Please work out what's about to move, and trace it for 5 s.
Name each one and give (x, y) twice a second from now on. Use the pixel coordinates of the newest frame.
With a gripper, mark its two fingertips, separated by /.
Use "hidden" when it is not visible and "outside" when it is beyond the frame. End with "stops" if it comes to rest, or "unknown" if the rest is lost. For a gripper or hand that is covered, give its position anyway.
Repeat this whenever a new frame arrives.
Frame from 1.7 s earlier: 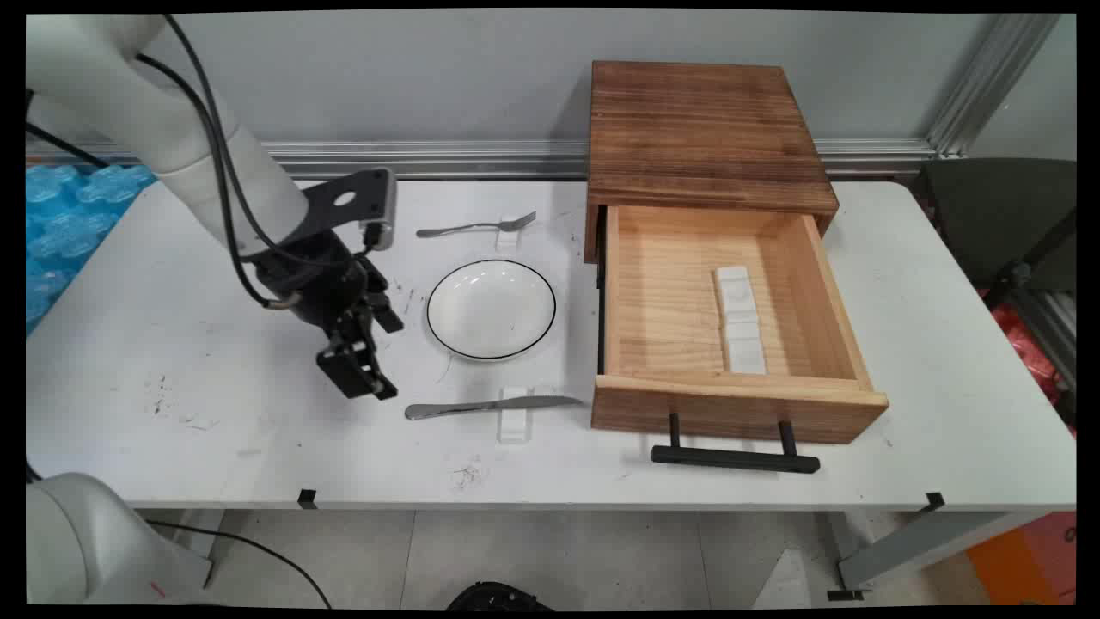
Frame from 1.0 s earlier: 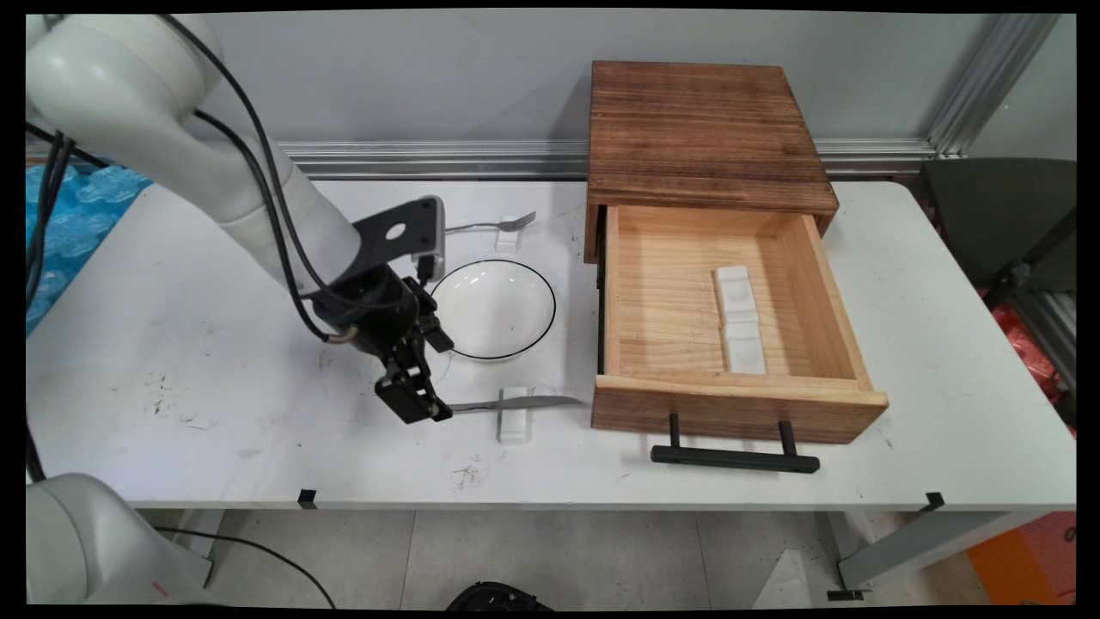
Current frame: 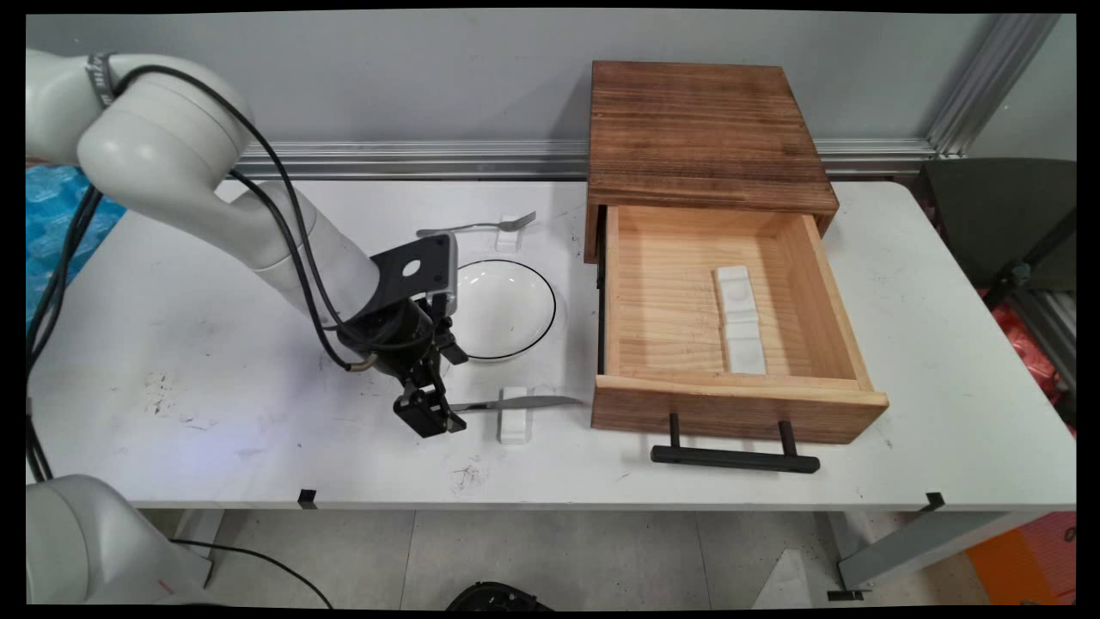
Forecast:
silver table knife: (495, 406) (495, 406) (495, 406) (495, 406) (495, 404) (493, 401) (492, 394) (487, 377) (481, 335) (475, 293) (501, 253)
black robot gripper: (461, 426)/(462, 359) (470, 429)/(470, 362) (480, 431)/(478, 364) (481, 430)/(481, 368) (483, 412)/(483, 395) (482, 408)/(482, 398) (482, 401)/(482, 390) (477, 382)/(477, 372) (472, 340)/(472, 329) (467, 298)/(467, 287) (492, 259)/(492, 249)

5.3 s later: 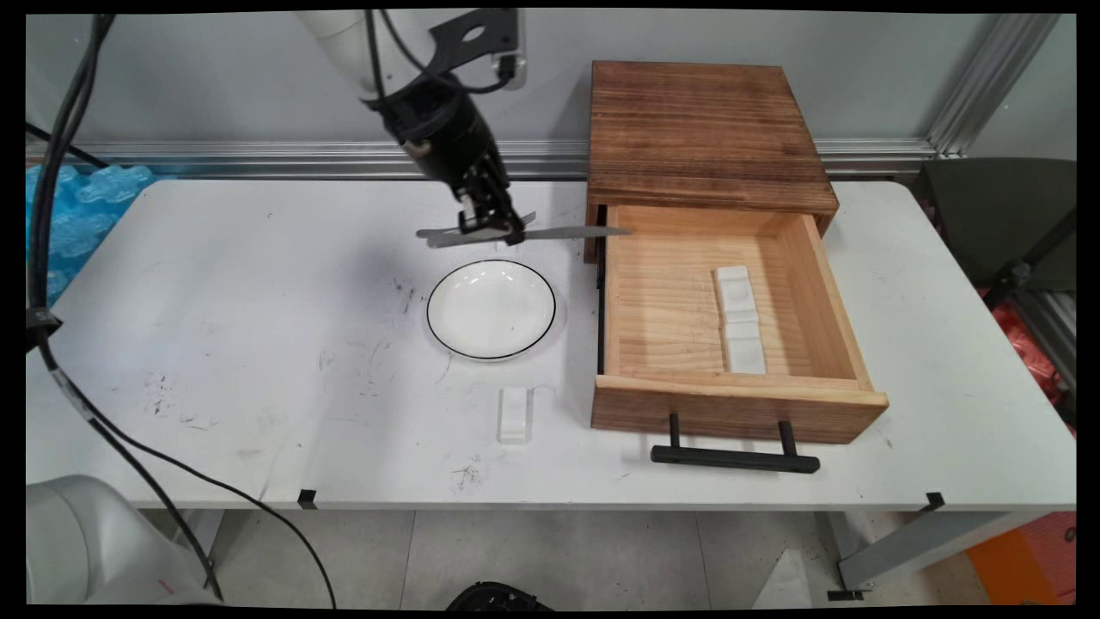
silver table knife: (528, 234) (593, 231) (663, 246) (692, 265) (721, 285) (735, 303) (736, 321) (730, 336) (721, 345) stops
black robot gripper: (517, 241)/(517, 230) (579, 237)/(579, 226) (648, 253)/(648, 242) (677, 272)/(677, 262) (705, 291)/(705, 281) (721, 310)/(720, 299) (723, 328)/(721, 317) (717, 343)/(717, 333) (709, 350)/(709, 340) stops

